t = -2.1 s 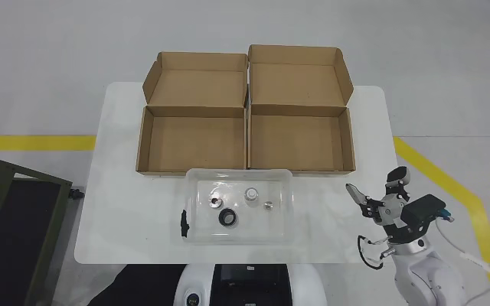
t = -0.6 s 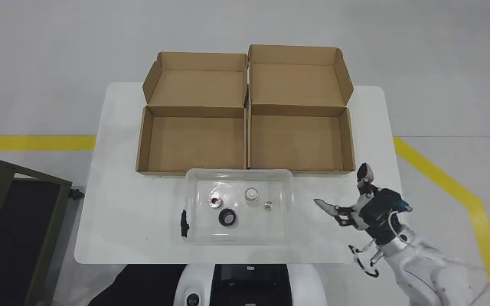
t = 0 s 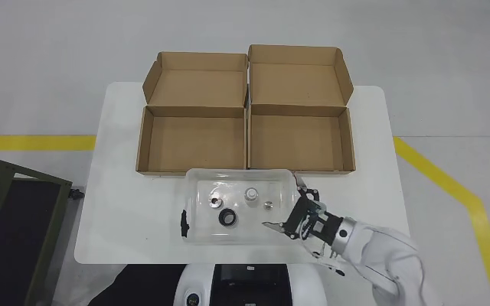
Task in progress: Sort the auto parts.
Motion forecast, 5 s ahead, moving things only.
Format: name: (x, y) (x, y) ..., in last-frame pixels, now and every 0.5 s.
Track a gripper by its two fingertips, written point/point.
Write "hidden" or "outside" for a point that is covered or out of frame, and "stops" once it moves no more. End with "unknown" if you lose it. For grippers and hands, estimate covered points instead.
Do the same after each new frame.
white plastic bottle: (251, 194) (251, 194) (251, 194) (251, 194) hidden (242, 198) (254, 184) (273, 161) (308, 152) (309, 152) (289, 147)
robot's right gripper: (262, 226)/(290, 174) (244, 228)/(264, 176) (241, 226)/(259, 176) (240, 217)/(254, 179) (242, 202)/(247, 189) (237, 207)/(242, 192) (227, 198)/(235, 179) (261, 170)/(269, 147) (309, 156)/(317, 131) (308, 165)/(317, 139) (279, 153)/(291, 135)

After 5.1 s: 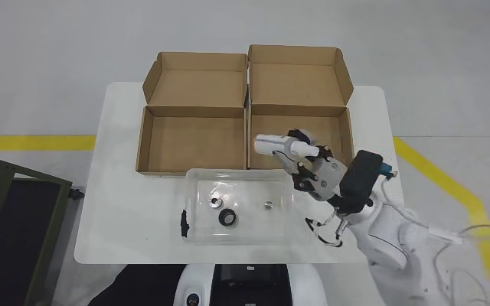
white plastic bottle: (285, 146) (273, 139) stops
robot's right gripper: (275, 150)/(287, 134) (264, 136)/(275, 125) (262, 132)/(273, 124) (262, 135)/(272, 127) (255, 142)/(281, 123) (250, 154)/(288, 118) (244, 200)/(275, 146) (252, 230)/(271, 174) (256, 225)/(272, 174) (260, 229)/(272, 181) (262, 225)/(271, 186)

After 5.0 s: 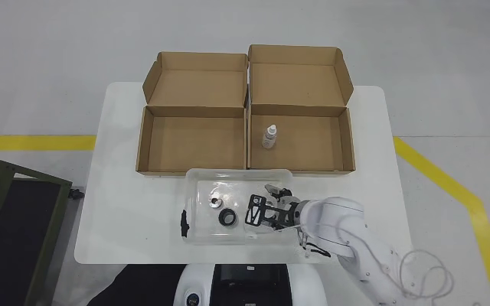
small yellowish part with metal pin: (268, 205) (268, 205) hidden hidden (220, 213) (239, 198) (263, 180) (266, 174) (265, 166) (275, 153) (288, 145)
robot's right gripper: (262, 225)/(271, 186) (263, 217)/(270, 189) (264, 210)/(266, 198) (249, 209)/(250, 204) (219, 217)/(221, 210) (222, 199)/(225, 190) (259, 182)/(262, 172) (269, 177)/(273, 167) (256, 169)/(260, 161) (271, 152)/(275, 147) (282, 147)/(286, 143)

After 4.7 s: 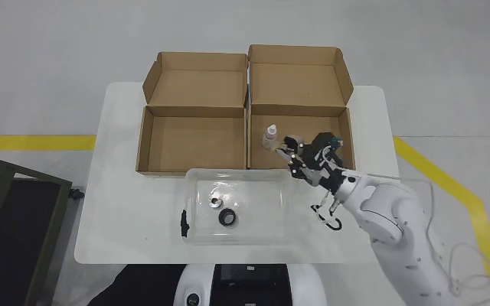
small yellowish part with metal pin: (281, 148) (290, 145) hidden hidden hidden hidden (289, 142) stops
robot's right gripper: (278, 147)/(281, 143) (286, 142)/(289, 138) (287, 143)/(290, 140) (287, 143)/(290, 140) (281, 147)/(293, 137) (276, 150)/(296, 130) (258, 188)/(276, 157) (239, 221)/(252, 185) (229, 228)/(239, 192) (225, 230)/(233, 194) (224, 228)/(231, 194)

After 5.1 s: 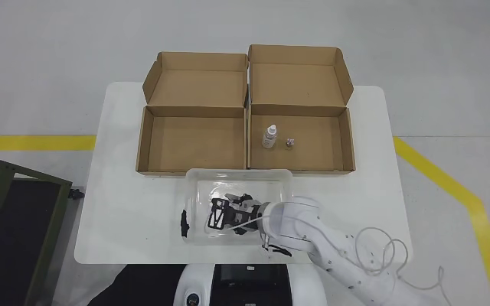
black cylindrical sleeve: hidden hidden hidden (220, 207) (216, 198) (220, 185) (243, 163) (266, 140) (272, 131) (251, 139) (236, 139)
robot's right gripper: (224, 227)/(231, 195) (222, 225)/(228, 201) (220, 224)/(225, 202) (216, 221)/(222, 197) (208, 214)/(216, 187) (206, 203)/(216, 170) (225, 182)/(237, 145) (262, 149)/(277, 112) (272, 145)/(287, 107) (242, 152)/(257, 120) (220, 156)/(235, 131)

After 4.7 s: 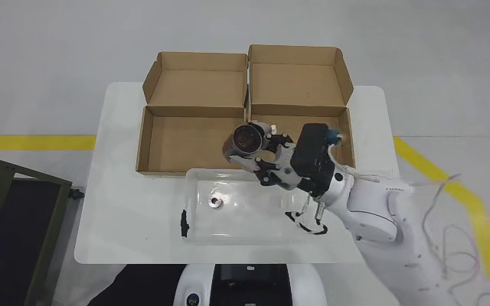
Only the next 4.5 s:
black cylindrical sleeve: (243, 143) (231, 137) (222, 134) (220, 138) (221, 145) (224, 149) stops
robot's right gripper: (230, 156)/(245, 127) (218, 149)/(234, 126) (208, 141)/(224, 122) (210, 146)/(224, 130) (214, 150)/(228, 135) (217, 154)/(230, 139) (207, 164)/(236, 128) (197, 202)/(221, 149) (202, 229)/(218, 175) (205, 228)/(219, 178)

